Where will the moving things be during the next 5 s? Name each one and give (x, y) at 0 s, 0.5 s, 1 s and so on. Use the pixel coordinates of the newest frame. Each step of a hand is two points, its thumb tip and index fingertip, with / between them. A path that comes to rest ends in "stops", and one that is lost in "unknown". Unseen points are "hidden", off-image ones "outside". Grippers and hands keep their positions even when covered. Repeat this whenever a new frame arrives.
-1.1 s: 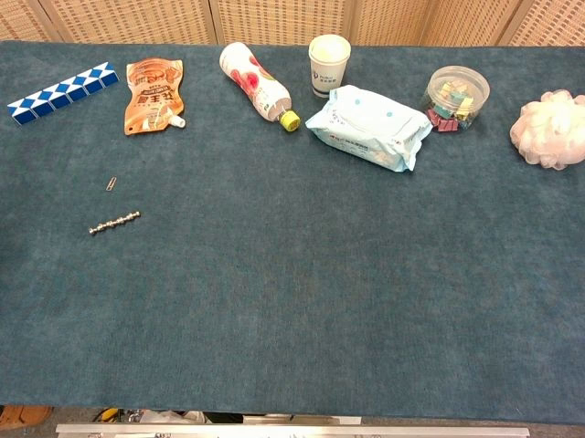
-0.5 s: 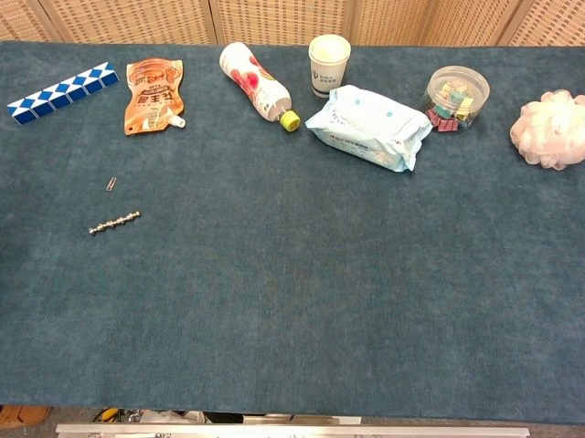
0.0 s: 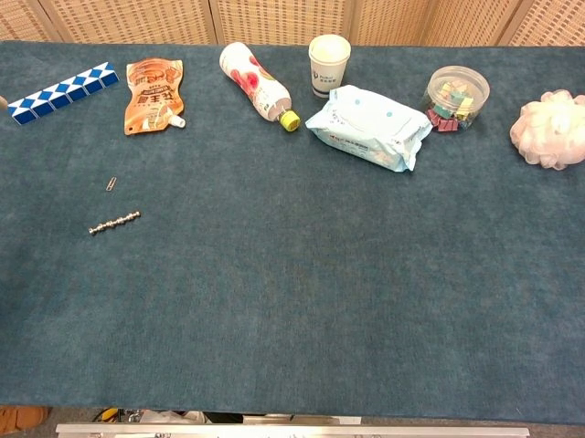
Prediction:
five-fingered robot hand: (0, 168)/(6, 107) (66, 189)/(78, 148) (116, 208)/(118, 187) (130, 220)/(130, 202) (131, 227)/(133, 209) (135, 236)/(137, 217) (137, 240)/(137, 225) (141, 237)/(140, 224) (141, 234)/(139, 227) (140, 233)/(137, 227) (136, 224)/(130, 218)

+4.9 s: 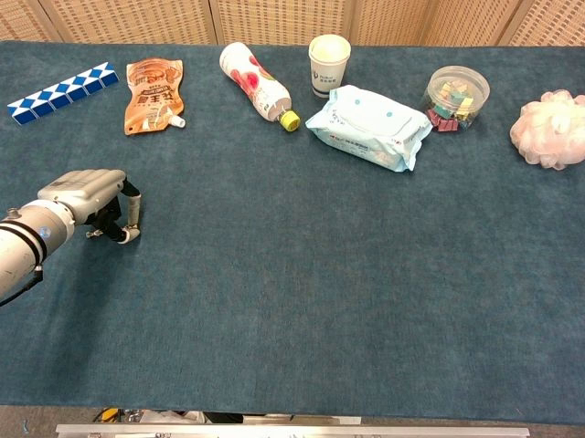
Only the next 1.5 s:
silver beaded metal rod: (112, 231) (99, 196) (133, 183) (142, 171)
five-fingered robot hand: (139, 231)/(133, 225) (125, 194)/(119, 187) (154, 174)/(148, 168) (163, 162)/(155, 155)

